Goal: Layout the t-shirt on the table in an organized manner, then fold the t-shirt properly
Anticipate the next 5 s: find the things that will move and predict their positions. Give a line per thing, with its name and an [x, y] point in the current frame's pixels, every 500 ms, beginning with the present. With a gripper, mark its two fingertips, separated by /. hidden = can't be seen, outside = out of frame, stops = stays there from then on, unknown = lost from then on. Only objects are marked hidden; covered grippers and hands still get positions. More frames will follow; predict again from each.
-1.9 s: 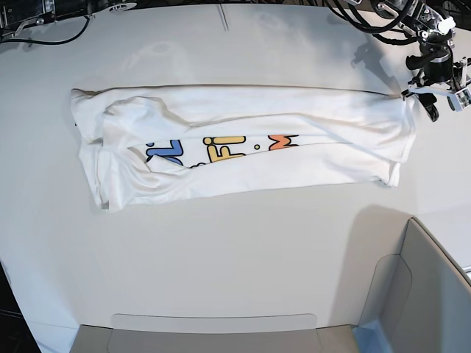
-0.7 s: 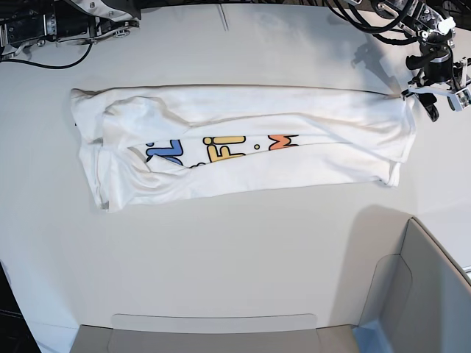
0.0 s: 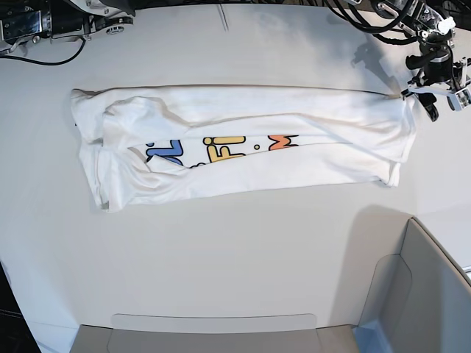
robot's left gripper: [449, 109]/[431, 116] [449, 108]/[431, 116] [449, 108]/[431, 116] [449, 108]/[431, 116] [449, 108]/[431, 116] [429, 148]/[407, 151] [383, 174]/[359, 173] [368, 181]/[343, 178] [366, 171]/[342, 168] [364, 158]/[340, 155] [364, 158]/[340, 154]
robot's right gripper: outside outside outside outside outside outside [59, 190]/[41, 189] [131, 200]/[120, 203] [137, 178]/[116, 184] [59, 153]/[38, 152] [46, 145]/[26, 144]

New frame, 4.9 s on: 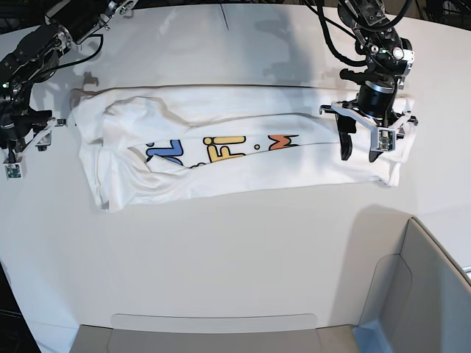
white printed t-shirt: [235, 141] [235, 141] [235, 141] [235, 141] [235, 141] [233, 141] [230, 142] [235, 135] [233, 131] [230, 130] [229, 129]
robot's left gripper: [364, 158]/[340, 154] [363, 158]/[340, 155] [364, 157]/[340, 154] [364, 157]/[340, 154] [364, 157]/[340, 154] [364, 157]/[340, 154] [363, 157]/[340, 154] [363, 157]/[339, 154] [361, 155]/[338, 152] [364, 158]/[340, 154] [366, 188]/[344, 173]
robot's right gripper: [41, 149]/[21, 149] [104, 166]/[84, 174] [112, 178]/[93, 184] [121, 175]/[103, 179] [118, 177]/[117, 177] [106, 174]/[106, 174] [86, 211]/[86, 212] [80, 160]/[80, 160] [68, 136]/[67, 136] [66, 114]/[66, 114] [78, 116]/[77, 116]

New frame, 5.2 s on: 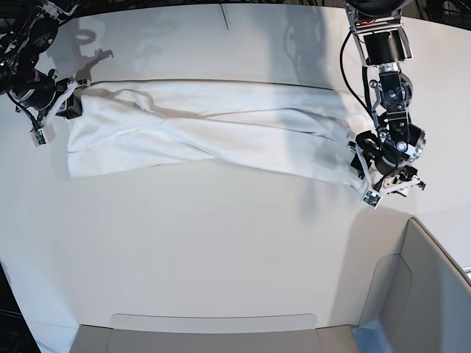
robot's left gripper: [380, 187]/[359, 173] [381, 177]/[364, 167] [376, 174]/[367, 168] [370, 170]/[369, 169] [376, 187]/[375, 186] [371, 180]/[370, 179] [371, 178]/[368, 176] [361, 182]/[352, 174] [388, 191]/[378, 184] [390, 192]/[380, 186] [388, 182]/[378, 175]

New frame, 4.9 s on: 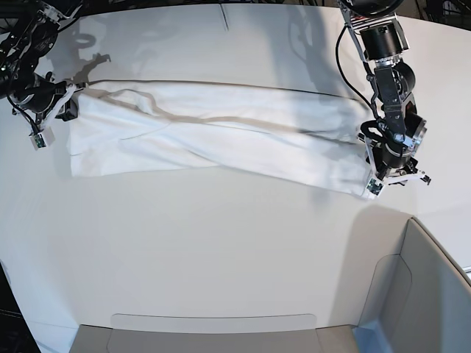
white printed t-shirt: [230, 133] [230, 133] [231, 134] [233, 135] [235, 136] [238, 140] [235, 138] [236, 138] [237, 137] [235, 138] [242, 138]
robot's left gripper: [388, 182]/[378, 175] [376, 183]/[366, 176] [371, 169]/[362, 163] [388, 167]/[377, 163] [387, 169]/[385, 169] [397, 199]/[396, 198] [382, 172]/[377, 170] [403, 178]/[394, 176] [424, 194]/[414, 193] [375, 161]/[366, 160] [382, 145]/[373, 145]
robot's right gripper: [72, 117]/[72, 117] [72, 117]/[72, 118] [71, 121]/[71, 121] [64, 124]/[64, 125] [65, 124]/[65, 124] [78, 125]/[78, 125] [77, 125]/[77, 125] [75, 119]/[74, 119] [75, 118]/[74, 119] [74, 118]/[73, 118] [74, 125]/[62, 128]

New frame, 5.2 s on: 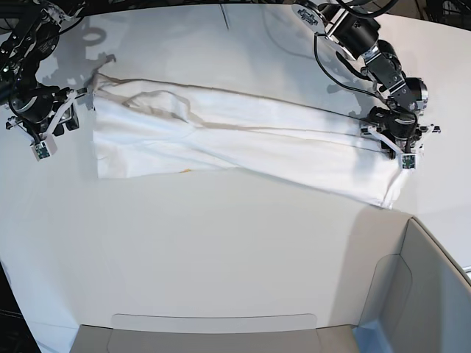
white printed t-shirt: [247, 137] [250, 135] [251, 135] [251, 135] [252, 135] [249, 136] [248, 136] [254, 137] [260, 138] [264, 141] [252, 138]
robot's left gripper: [399, 142]/[391, 143] [415, 163]/[400, 164] [459, 132]/[436, 146] [444, 124]/[422, 134] [420, 129]/[401, 140] [412, 144]/[396, 156] [377, 168]/[361, 173] [371, 168]/[368, 168] [400, 184]/[398, 185] [369, 175]/[366, 174] [333, 159]/[330, 157]
robot's right gripper: [74, 128]/[61, 132] [88, 131]/[75, 135] [87, 130]/[75, 135] [87, 130]/[75, 135] [87, 133]/[75, 137] [87, 133]/[74, 137] [87, 133]/[74, 138] [87, 133]/[74, 137] [88, 129]/[75, 134] [88, 130]/[75, 135] [92, 129]/[79, 134]

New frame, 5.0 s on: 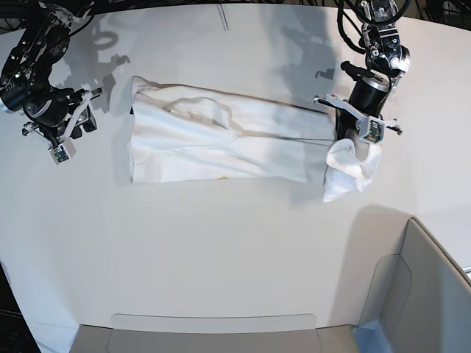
white printed t-shirt: [252, 138] [244, 136] [243, 136] [234, 133] stops
robot's left gripper: [333, 159]/[330, 157] [306, 138]/[302, 136] [306, 149]/[292, 141] [269, 125]/[258, 112] [273, 125]/[256, 108] [270, 135]/[248, 115] [287, 132]/[264, 114] [289, 103]/[268, 84] [295, 107]/[278, 92] [264, 130]/[262, 128] [224, 107]/[223, 105]
robot's right gripper: [92, 129]/[79, 134] [94, 129]/[81, 133] [94, 129]/[81, 134] [99, 132]/[87, 137] [99, 132]/[86, 137] [97, 135]/[85, 141] stops

